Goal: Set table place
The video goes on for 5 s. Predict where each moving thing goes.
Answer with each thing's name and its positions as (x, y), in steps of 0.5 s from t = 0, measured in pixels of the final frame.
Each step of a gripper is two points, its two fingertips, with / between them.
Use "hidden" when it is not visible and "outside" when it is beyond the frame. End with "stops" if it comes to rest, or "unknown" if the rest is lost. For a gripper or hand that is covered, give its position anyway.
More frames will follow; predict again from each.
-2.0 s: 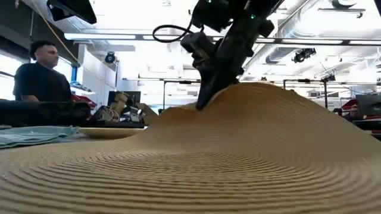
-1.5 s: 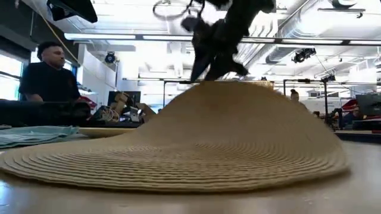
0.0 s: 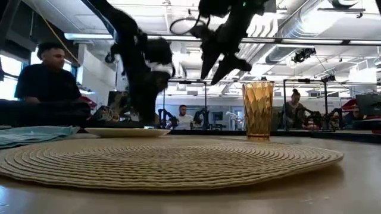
round woven placemat: (167, 160) (167, 160) (167, 160) (167, 160) (167, 160) (167, 160) (167, 160) (167, 160) (168, 162) (170, 164) (177, 168)
yellow plate: (127, 133) (127, 133) (127, 133) (127, 133) (127, 133) (132, 133) (153, 126) (175, 91) (186, 105) (192, 127) (192, 128)
left gripper: (143, 123)/(152, 124) (111, 62)/(121, 67) (108, 58)/(118, 62) (100, 93)/(111, 90) (94, 124)/(106, 118) (96, 136)/(107, 129) (118, 126)/(120, 121) (140, 90)/(139, 85) (143, 97)/(144, 92) (141, 111)/(146, 106) (136, 107)/(148, 100)
right gripper: (201, 80)/(211, 85) (170, 102)/(180, 111) (161, 122)/(170, 130) (179, 94)/(189, 103) (196, 69)/(207, 78) (203, 58)/(214, 68) (216, 37)/(226, 47) (236, 7)/(246, 16) (242, 2)/(252, 11) (245, 6)/(255, 14) (255, 16)/(265, 23)

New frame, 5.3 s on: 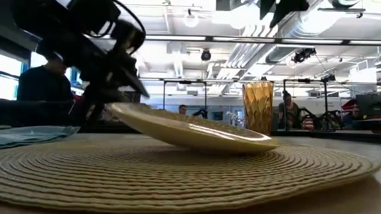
yellow plate: (193, 129) (192, 141) stops
amber faceted cup: (258, 111) (258, 111) (233, 98) (208, 84) (174, 80) (137, 91) (124, 100) stops
left gripper: (133, 104)/(149, 97) (141, 107)/(146, 89) (141, 71)/(146, 55) (141, 36)/(145, 21) (139, 13)/(142, 0) (136, 10)/(138, 0) (135, 9)/(138, 0) (135, 9)/(138, 0) outside outside outside
right gripper: (260, 22)/(270, 28) (257, 63)/(268, 67) (238, 60)/(247, 63) (220, 58)/(225, 58) (191, 57)/(194, 58) (155, 63)/(158, 67) (143, 70)/(145, 75) (151, 60)/(155, 67) (177, 39)/(183, 48) (202, 18)/(211, 28) (203, 17)/(210, 28)

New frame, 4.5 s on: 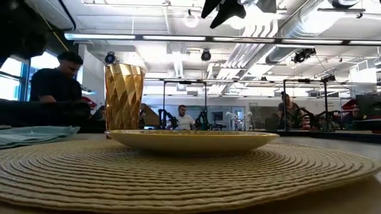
round woven placemat: (182, 171) (182, 171) (182, 171) (182, 171) (182, 171) (182, 171) (182, 171) (181, 171) (175, 173) (171, 174) (171, 174)
yellow plate: (192, 141) (192, 141) (192, 141) (192, 141) (192, 141) (192, 141) (192, 141) (192, 141) (184, 142) (179, 142) (179, 142)
light blue cloth napkin: (32, 136) (32, 136) (32, 136) (34, 123) (45, 77) (67, 78) (89, 78) (47, 141) (41, 141) (36, 141) (36, 142)
left gripper: outside outside (0, 123)/(5, 115) (2, 106)/(5, 104) (13, 29)/(19, 28) (20, 43)/(27, 41) (27, 56)/(35, 53) (21, 135)/(30, 134) (16, 132)/(27, 131) (8, 127)/(21, 122) (4, 99)/(25, 92)
right gripper: (202, 18)/(211, 28) (203, 17)/(210, 28) (204, 16)/(210, 27) (204, 15)/(210, 26) (203, 14)/(210, 26) (203, 14)/(210, 26) (202, 13)/(210, 26) (202, 13)/(210, 26) (202, 13)/(210, 26) (203, 13)/(211, 26) (246, 28)/(253, 37)

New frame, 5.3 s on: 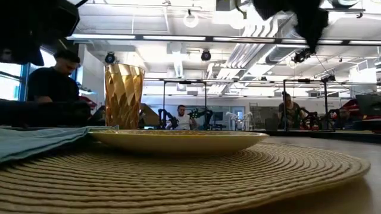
copper fork: hidden hidden hidden hidden (226, 48) (79, 77) (28, 108) (34, 131) (35, 137) (35, 137) (38, 136)
left gripper: (9, 64)/(40, 65) (5, 61)/(36, 63) (2, 58)/(32, 60) (1, 53)/(30, 55) (0, 49)/(29, 51) (0, 46)/(29, 49) (0, 45)/(29, 48) (0, 45)/(29, 48) (0, 49)/(25, 52) (4, 76)/(28, 76) (10, 99)/(40, 95)
right gripper: (310, 51)/(314, 53) (354, 106)/(356, 109) (364, 119)/(365, 122) (321, 68)/(325, 71) (232, 47)/(237, 52) (75, 74)/(79, 79) (33, 102)/(36, 107) (45, 109)/(59, 119) (97, 74)/(115, 96) (186, 40)/(204, 54) (230, 26)/(243, 36)

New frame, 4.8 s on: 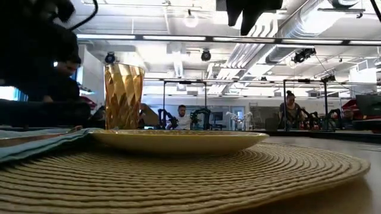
copper fork: (35, 137) (42, 135) (50, 133) (57, 131) stops
copper knife: hidden hidden hidden hidden hidden (374, 151) (373, 155) (373, 159) stops
left gripper: (9, 107)/(39, 102) (11, 88)/(41, 84) (13, 69)/(43, 66) (16, 52)/(46, 50) (22, 46)/(52, 47) (27, 40)/(56, 44) (27, 40)/(56, 44) (27, 40)/(55, 45) (25, 40)/(54, 45) (18, 40)/(46, 44) (9, 39)/(37, 43)
right gripper: (230, 26)/(243, 36) outside outside outside outside (380, 146)/(380, 151) (380, 150)/(380, 154) (380, 153)/(380, 158) outside outside (374, 149)/(380, 158)

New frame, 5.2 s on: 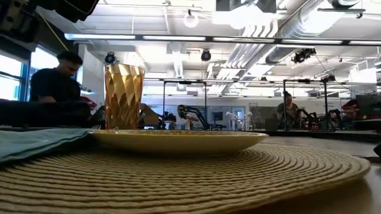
copper knife: (374, 159) (370, 157) (370, 156) (359, 152) (343, 146) (363, 155) (369, 159) (371, 160) (371, 159) (338, 120) (330, 132)
right gripper: (374, 149)/(380, 158) outside outside outside outside (380, 146)/(380, 153) (359, 149)/(365, 156) (348, 152)/(365, 161) (352, 154)/(362, 160) (345, 117)/(350, 125) (298, 131)/(305, 138)

